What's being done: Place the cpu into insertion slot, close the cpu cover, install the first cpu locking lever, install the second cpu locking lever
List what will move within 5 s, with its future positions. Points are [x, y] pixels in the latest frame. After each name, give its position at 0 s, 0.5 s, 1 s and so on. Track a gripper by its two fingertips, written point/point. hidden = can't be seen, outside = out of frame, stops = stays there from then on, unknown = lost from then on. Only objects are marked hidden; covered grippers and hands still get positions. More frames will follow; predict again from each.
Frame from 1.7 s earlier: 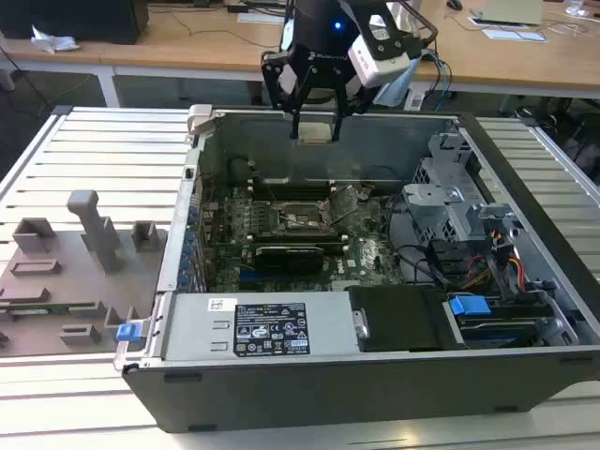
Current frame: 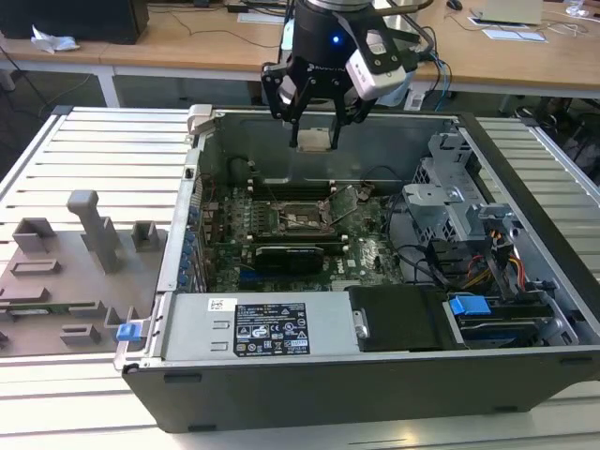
silver CPU chip: [314, 141] [314, 143] [314, 145] [313, 147] [313, 149] [312, 151] [312, 152] [312, 154] stops
gripper: [330, 146]/[296, 145] [329, 149]/[296, 147] [329, 151]/[296, 150] [329, 153]/[295, 151] [328, 154]/[295, 153] [328, 156]/[295, 154] [328, 157]/[295, 156] [328, 159]/[295, 158] stops

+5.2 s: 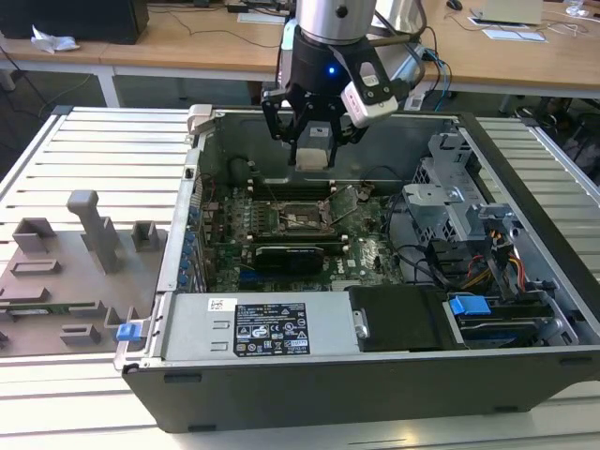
silver CPU chip: [311, 159] [311, 161] [311, 163] [311, 165] [310, 166] [310, 169] [310, 171] [310, 174] [309, 176] [309, 179] [308, 181]
gripper: [327, 165]/[295, 163] [327, 166]/[295, 165] [327, 168]/[294, 167] [326, 169]/[294, 168] [326, 171]/[294, 170] [326, 173]/[294, 172] [325, 176]/[294, 175] [325, 179]/[294, 178] [324, 182]/[294, 181] stops

